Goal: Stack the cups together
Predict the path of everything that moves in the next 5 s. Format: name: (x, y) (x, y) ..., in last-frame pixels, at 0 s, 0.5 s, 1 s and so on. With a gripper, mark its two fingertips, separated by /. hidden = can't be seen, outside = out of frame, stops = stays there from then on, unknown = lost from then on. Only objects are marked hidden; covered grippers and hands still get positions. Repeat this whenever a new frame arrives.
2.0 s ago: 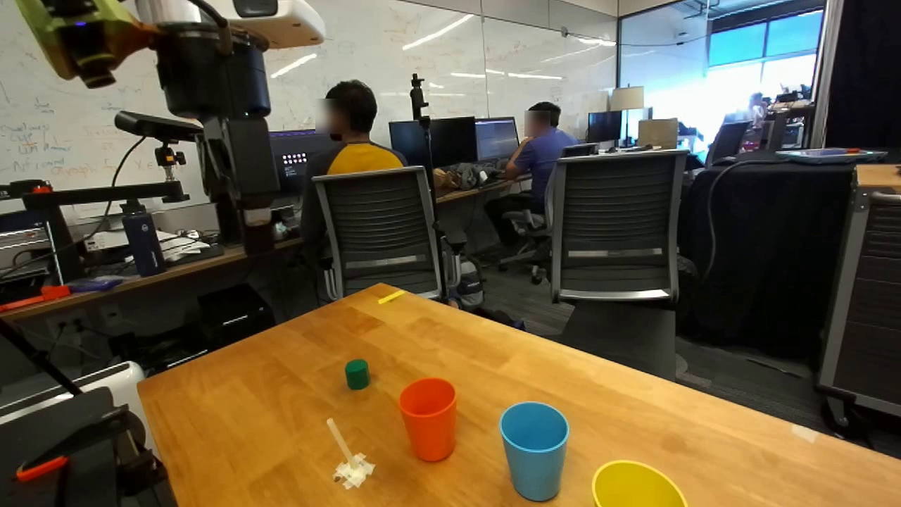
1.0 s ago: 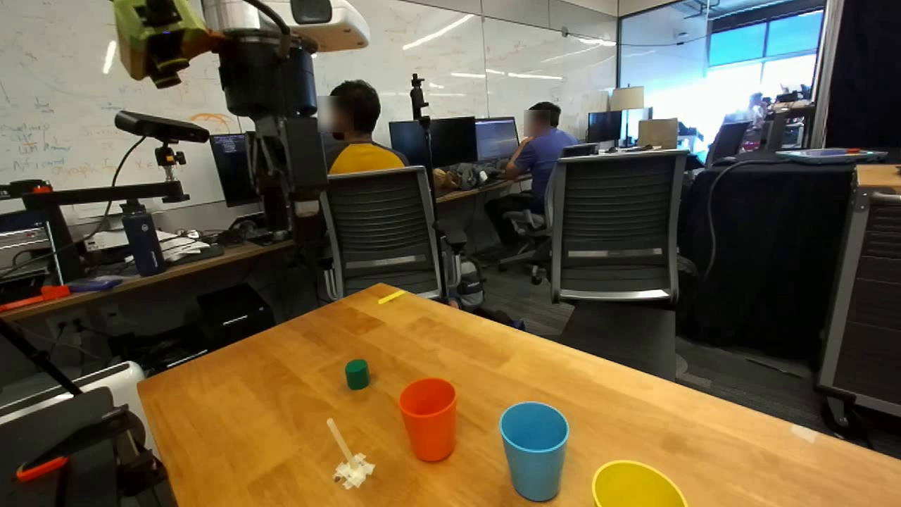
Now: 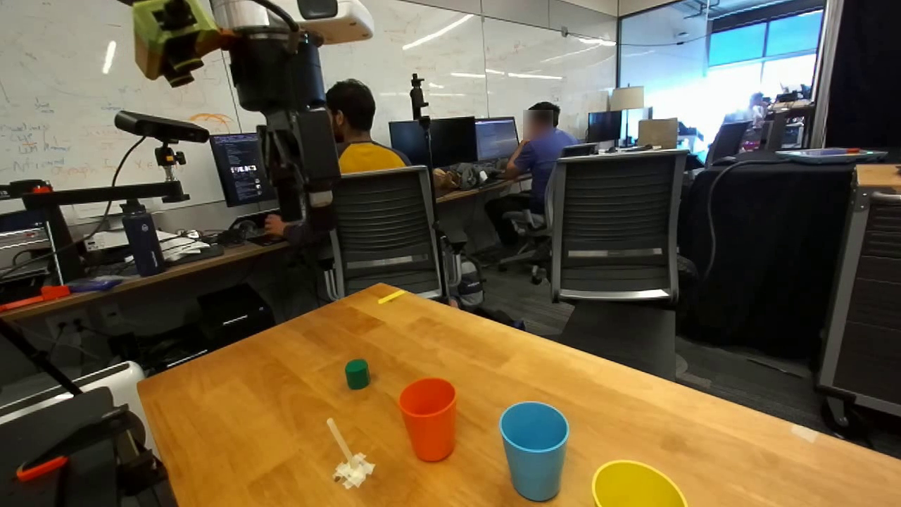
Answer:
gripper: (324, 232)/(295, 223) (348, 200)/(316, 197) (386, 228)/(353, 221) (402, 278)/(369, 266) (415, 319)/(381, 302) (431, 355)/(397, 334) (442, 387)/(408, 362) (437, 406)/(402, 382) (421, 410)/(402, 398) (418, 411)/(416, 409) (422, 399)/(420, 398)

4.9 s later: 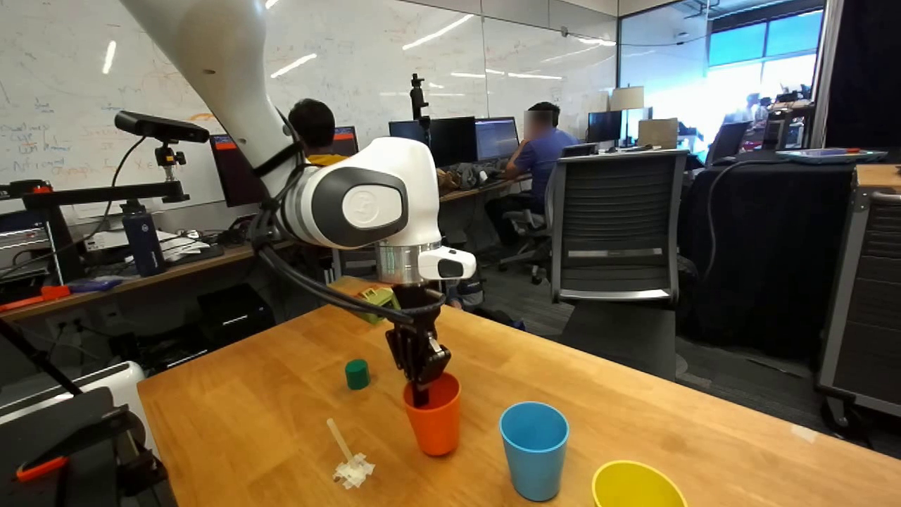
orange plastic cup: (434, 413) (451, 369) (489, 329) (509, 333) (522, 354) (534, 375) (534, 386) (534, 396) (532, 409) (531, 421) (530, 420)
gripper: (421, 403)/(419, 402) (439, 362)/(437, 361) (477, 318)/(476, 317) (508, 317)/(506, 316) (527, 350)/(526, 348) (524, 364)/(523, 363) (524, 367)/(522, 365) (523, 383)/(521, 381) (518, 397)/(517, 395) (519, 411)/(518, 409) (525, 418)/(515, 404)

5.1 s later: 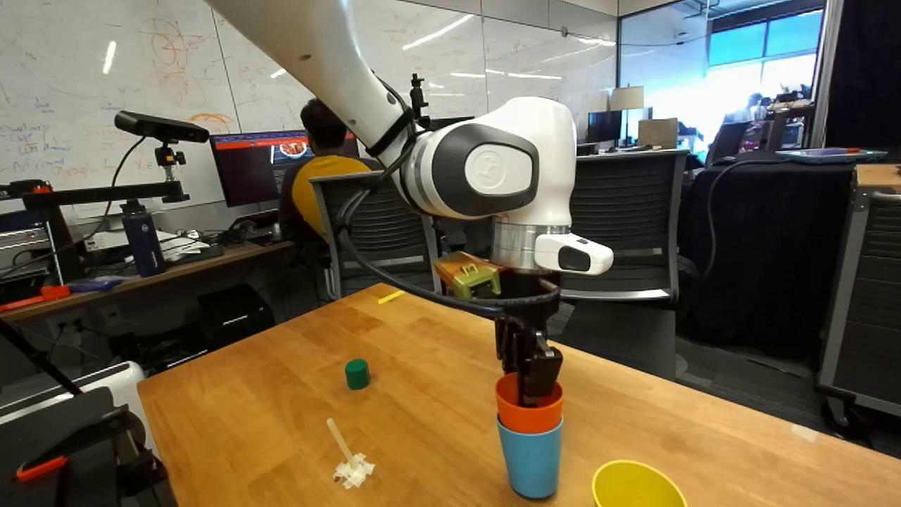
orange plastic cup: (529, 420) (533, 437) (534, 438) (534, 438) (534, 438) (535, 436) (549, 405) (564, 374) (580, 349) (601, 364) (620, 386)
blue plastic cup: (531, 445) (533, 454) (534, 455) (534, 455) (534, 455) (535, 453) (550, 421) (565, 389) (581, 364) (603, 382) (620, 405)
gripper: (526, 420)/(514, 403) (541, 423)/(512, 386) (543, 422)/(513, 385) (537, 438)/(509, 399) (527, 437)/(514, 419) (522, 431)/(519, 427) (523, 426)/(521, 422) (544, 376)/(541, 373) (564, 340)/(561, 338) (585, 355)/(581, 351) (601, 375)/(597, 371)

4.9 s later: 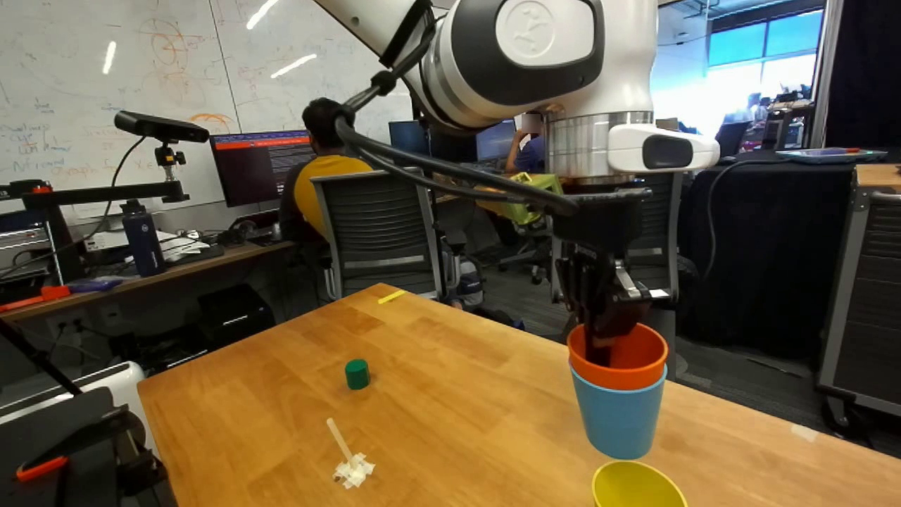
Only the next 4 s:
orange plastic cup: (618, 380) (625, 400) (635, 423) (645, 446) (645, 466) (639, 476) (633, 484) stops
blue plastic cup: (618, 399) (625, 421) (634, 445) (643, 469) (642, 489) (637, 497) (632, 504) stops
gripper: (598, 369)/(594, 365) (606, 389)/(602, 385) (612, 412)/(608, 407) (625, 432)/(621, 427) (624, 452)/(620, 447) (618, 464)/(614, 458) (617, 473)/(607, 457) (639, 471)/(602, 421) (626, 377)/(571, 337)

